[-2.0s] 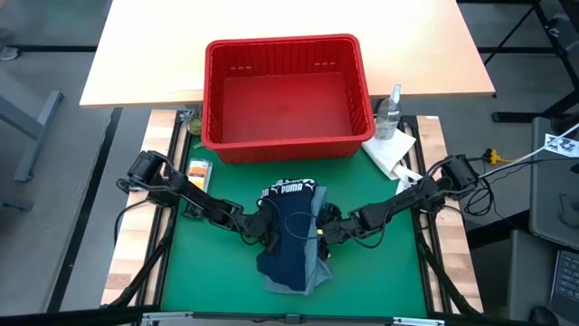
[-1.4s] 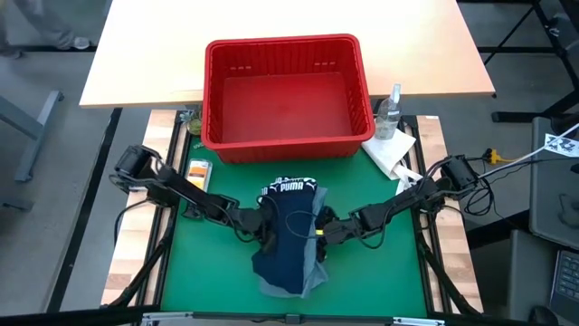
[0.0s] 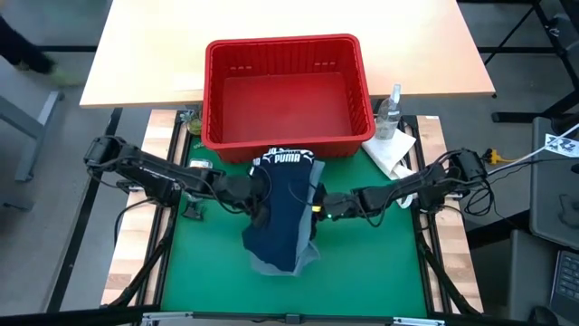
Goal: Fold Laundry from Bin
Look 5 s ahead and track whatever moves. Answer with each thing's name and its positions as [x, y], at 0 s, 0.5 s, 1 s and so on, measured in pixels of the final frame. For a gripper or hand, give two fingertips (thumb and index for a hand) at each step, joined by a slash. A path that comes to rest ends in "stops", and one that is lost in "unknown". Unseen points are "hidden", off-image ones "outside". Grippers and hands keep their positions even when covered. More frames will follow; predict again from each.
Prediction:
stack of folded boxer shorts: [283, 211] [279, 197] [271, 174] [277, 140] [282, 107] [286, 89] [288, 93] [289, 96] stops
left gripper: [284, 202]/[285, 197] [281, 186]/[282, 180] [275, 162]/[276, 157] [279, 131]/[279, 126] [283, 100]/[282, 95] [287, 84]/[286, 79] [293, 91]/[292, 86] [294, 95]/[295, 90] [294, 97]/[294, 91] [291, 99]/[292, 93] [285, 101]/[287, 95]
right gripper: [291, 215]/[290, 209] [286, 198]/[285, 193] [280, 172]/[280, 167] [286, 140]/[286, 135] [291, 109]/[292, 103] [294, 91]/[296, 86] [295, 96]/[295, 91] [295, 99]/[295, 93] [296, 100]/[295, 95] [300, 102]/[299, 97] [308, 104]/[307, 99]
hand on the left: outside outside outside outside outside outside [256, 303]/[242, 288] [255, 302]/[241, 285] [254, 299]/[240, 281] [251, 296]/[238, 277] [243, 292]/[233, 273]
hand on the right: outside outside outside outside outside outside [307, 298]/[324, 287] [307, 296]/[326, 285] [309, 293]/[328, 282] [320, 290]/[339, 279] [344, 287]/[359, 275]

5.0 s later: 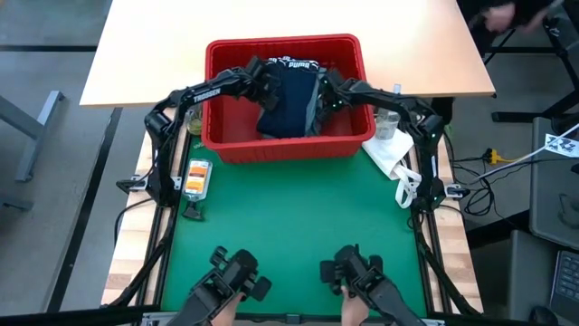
left gripper: [285, 101]/[287, 95] [275, 96]/[278, 91] [281, 97]/[284, 93] [287, 98]/[289, 94] [293, 100]/[295, 96] [296, 101]/[298, 98] [291, 93]/[293, 89] [287, 88]/[290, 84] [284, 82]/[286, 79] [277, 78]/[279, 74] [257, 85]/[259, 82]
right gripper: [308, 104]/[307, 99] [312, 102]/[310, 97] [308, 99]/[306, 94] [304, 95]/[302, 91] [300, 94]/[298, 91] [300, 99]/[298, 95] [302, 87]/[300, 83] [305, 84]/[303, 80] [307, 82]/[306, 78] [314, 78]/[314, 74] [337, 76]/[338, 72]
hand on the left: [243, 292]/[233, 273] [233, 295]/[223, 275] [241, 303]/[231, 282] [248, 311]/[238, 290] [253, 317]/[244, 295] outside [246, 297]/[229, 279] [246, 290]/[229, 273] [245, 283]/[230, 267] [245, 278]/[230, 262] outside
hand on the right: [344, 287]/[359, 275] [347, 286]/[364, 274] [340, 289]/[357, 277] [333, 292]/[349, 279] [327, 292]/[344, 279] [329, 281]/[346, 270] [329, 281]/[349, 269] [333, 286]/[352, 272] [336, 291]/[356, 276] [339, 295]/[358, 279] outside

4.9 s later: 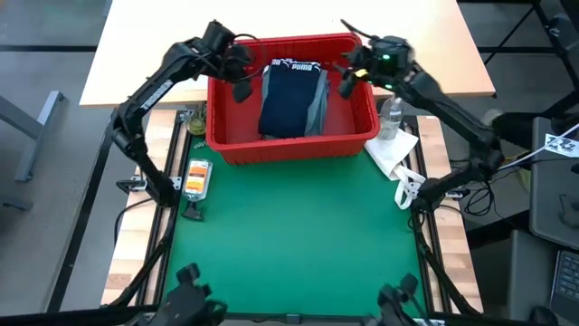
left gripper: [260, 79]/[261, 75] [246, 111]/[247, 107] [234, 140]/[235, 136] [228, 153]/[229, 150] [222, 167]/[222, 164] [222, 173]/[222, 170] [225, 173]/[225, 170] stops
right gripper: [333, 68]/[334, 63] [353, 109]/[354, 104] [368, 145]/[369, 139] [365, 157]/[365, 152] [361, 169]/[362, 164] [360, 176]/[360, 172] [360, 180]/[360, 176] [359, 184]/[359, 180] [359, 193]/[359, 189] [359, 197]/[359, 193] [359, 197]/[359, 193]

